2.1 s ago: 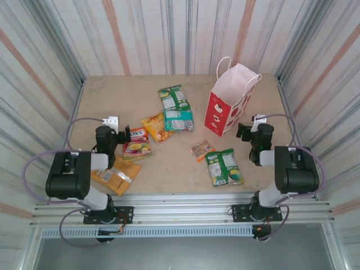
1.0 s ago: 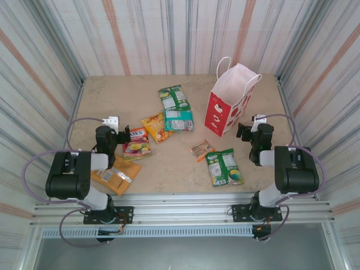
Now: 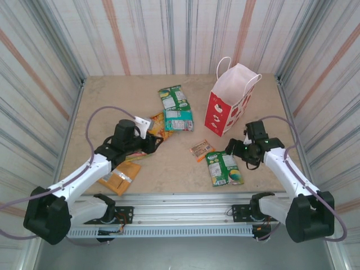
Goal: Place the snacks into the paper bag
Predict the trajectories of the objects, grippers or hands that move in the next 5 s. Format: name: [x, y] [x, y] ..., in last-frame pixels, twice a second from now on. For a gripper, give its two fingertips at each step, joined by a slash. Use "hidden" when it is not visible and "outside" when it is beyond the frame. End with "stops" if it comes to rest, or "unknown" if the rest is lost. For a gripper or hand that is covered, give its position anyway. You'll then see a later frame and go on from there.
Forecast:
green snack packet: [224, 168] [224, 162] [223, 157] [222, 151] [214, 139] [209, 137] [206, 140] [203, 143] [219, 111] [236, 79] [238, 75]
robot's left gripper: [154, 136]/[162, 139] [159, 139]/[168, 142] [161, 138]/[169, 142] [180, 138]/[187, 142] [198, 133]/[202, 138] [203, 132]/[204, 134] [194, 135]/[194, 137] [195, 137]/[194, 140] [195, 128]/[195, 136] [176, 105]/[186, 115] [169, 106]/[181, 114]
robot's right gripper: [226, 150]/[244, 158] [225, 160]/[239, 166] [227, 159]/[228, 159] [225, 140]/[226, 140] [219, 129]/[220, 129] [218, 128]/[220, 128] [214, 141]/[222, 133] [210, 147]/[213, 139] [213, 141]/[213, 140] [235, 92]/[236, 92] [239, 79]/[240, 79]

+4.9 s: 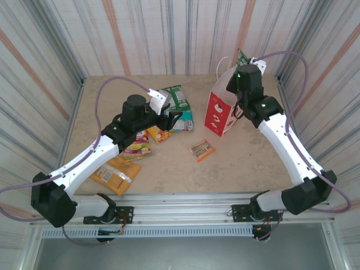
green snack packet: [240, 70] [229, 96] hidden hidden hidden hidden hidden hidden hidden hidden hidden
teal snack packet: [178, 120] [178, 120] [178, 120] [178, 120] [178, 120] [179, 119] [182, 115] [186, 125] [189, 135] [196, 127] [205, 110]
robot's left gripper: [170, 105]/[181, 113] [167, 108]/[179, 115] [168, 117]/[179, 121] [159, 120]/[169, 118] [164, 123]/[172, 121] [170, 124]/[172, 123] [174, 116]/[176, 117] [173, 129]/[174, 131] [176, 133]/[176, 136] [177, 130]/[177, 133] [162, 105]/[177, 122]
robot's right gripper: [240, 76]/[241, 77] [230, 80]/[237, 84] [222, 89]/[229, 92] [203, 127]/[211, 127] [199, 128]/[207, 127] [198, 129]/[205, 128] [200, 130]/[208, 126] [200, 129]/[207, 119] [192, 142]/[195, 130] [193, 136]/[193, 135] [216, 95]/[217, 94]

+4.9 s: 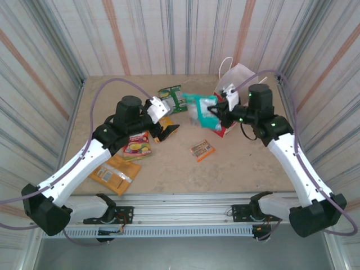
teal snack packet: [202, 111] [217, 103] [231, 95] [232, 105] stops
small orange snack packet: [202, 150] [202, 150] [202, 150] [202, 150] [202, 150] [202, 150] [202, 150] [202, 150] [204, 150] [208, 150] [221, 130]
robot's left gripper: [165, 107]/[178, 126] [163, 105]/[180, 118] [164, 106]/[181, 118] [165, 109]/[181, 119] [173, 126]/[184, 130] [189, 137]/[195, 138] [192, 142]/[196, 143] [193, 145]/[195, 146] [195, 148]/[196, 148] [196, 149]/[199, 150] [190, 135]/[200, 138]
robot's right gripper: [208, 109]/[209, 108] [249, 67]/[250, 68] [241, 76]/[245, 77] [232, 77]/[240, 78] [210, 124]/[217, 124] [210, 150]/[215, 154] [210, 153]/[214, 158] [208, 154]/[213, 159] [205, 151]/[209, 155] [206, 152]/[207, 152] [220, 135]/[220, 135]

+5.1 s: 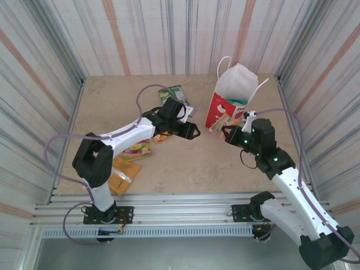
teal snack packet: [232, 107] [232, 107] [232, 107] [232, 107] [230, 107] [226, 105] hidden hidden [220, 107] stops
small orange snack packet: [224, 125] [235, 87] [232, 91] [229, 95] [227, 98] hidden hidden hidden hidden hidden hidden
red and white paper bag: [232, 100] [232, 100] [232, 100] [232, 100] [230, 100] [226, 101] [224, 102] stops
robot's left gripper: [189, 131]/[199, 134] [187, 120]/[198, 124] [184, 116]/[194, 121] [182, 116]/[192, 121] [180, 117]/[191, 121] [180, 118]/[190, 123] [178, 121]/[189, 125] [166, 122]/[178, 125] [145, 137]/[156, 134] [149, 138]/[158, 133] [151, 134]/[159, 129]
robot's right gripper: [223, 128]/[223, 129] [233, 90]/[234, 90] [230, 80]/[238, 82] [215, 80]/[228, 81] [211, 83]/[217, 83] [206, 90]/[206, 90] [204, 102]/[208, 101] [203, 106]/[212, 101] [174, 124]/[181, 119] [162, 131]/[167, 127] [163, 132]/[169, 130]

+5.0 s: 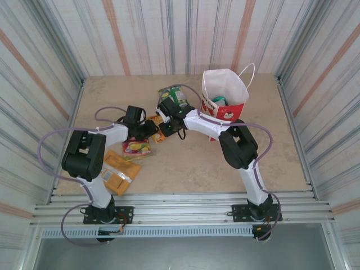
yellow snack packet: [160, 127] [162, 125] [162, 120] [164, 113] [173, 112] [182, 111] [199, 95] [232, 66] [227, 85] [224, 107] [224, 107]
robot's left gripper: [151, 134]/[159, 129] [154, 130]/[158, 127] [154, 125]/[154, 125] [155, 120]/[156, 120] [164, 118]/[164, 118] [169, 118]/[169, 118] [164, 107]/[172, 116] [167, 108]/[177, 117] [166, 109]/[178, 117] [165, 109]/[177, 116] [150, 108]/[163, 108]
robot's right gripper: [163, 132]/[169, 129] [164, 135]/[169, 133] [163, 126]/[168, 123] [169, 112]/[178, 108] [189, 108]/[197, 103] [189, 112]/[189, 111] [206, 95]/[206, 95] [241, 67]/[242, 67] [228, 83]/[229, 83] [229, 88]/[237, 88] [203, 119]/[210, 116]

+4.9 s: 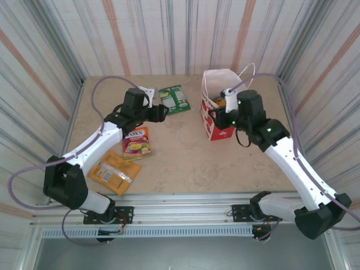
green snack packet: [174, 100] [174, 100] [174, 100] [174, 100] [177, 98] [175, 104] [171, 112] [170, 121] [174, 125] [183, 117] [208, 89]
robot's left gripper: [154, 109]/[168, 110] [151, 102]/[160, 97] [157, 104]/[165, 100] [161, 104]/[167, 100] [168, 100]/[168, 100] [167, 100]/[167, 100] [167, 106]/[167, 106] [168, 120]/[168, 120] [169, 127]/[169, 127] [165, 113]/[169, 123] [156, 99]/[169, 111]
robot's right gripper: [209, 113]/[217, 111] [185, 126]/[193, 122] [183, 128]/[191, 124] [183, 127]/[191, 123] [184, 128]/[191, 123] [187, 124]/[194, 120] [191, 122]/[200, 117] [186, 123]/[194, 112] [177, 134]/[181, 122] [182, 128]/[183, 125] [214, 86]/[216, 84]

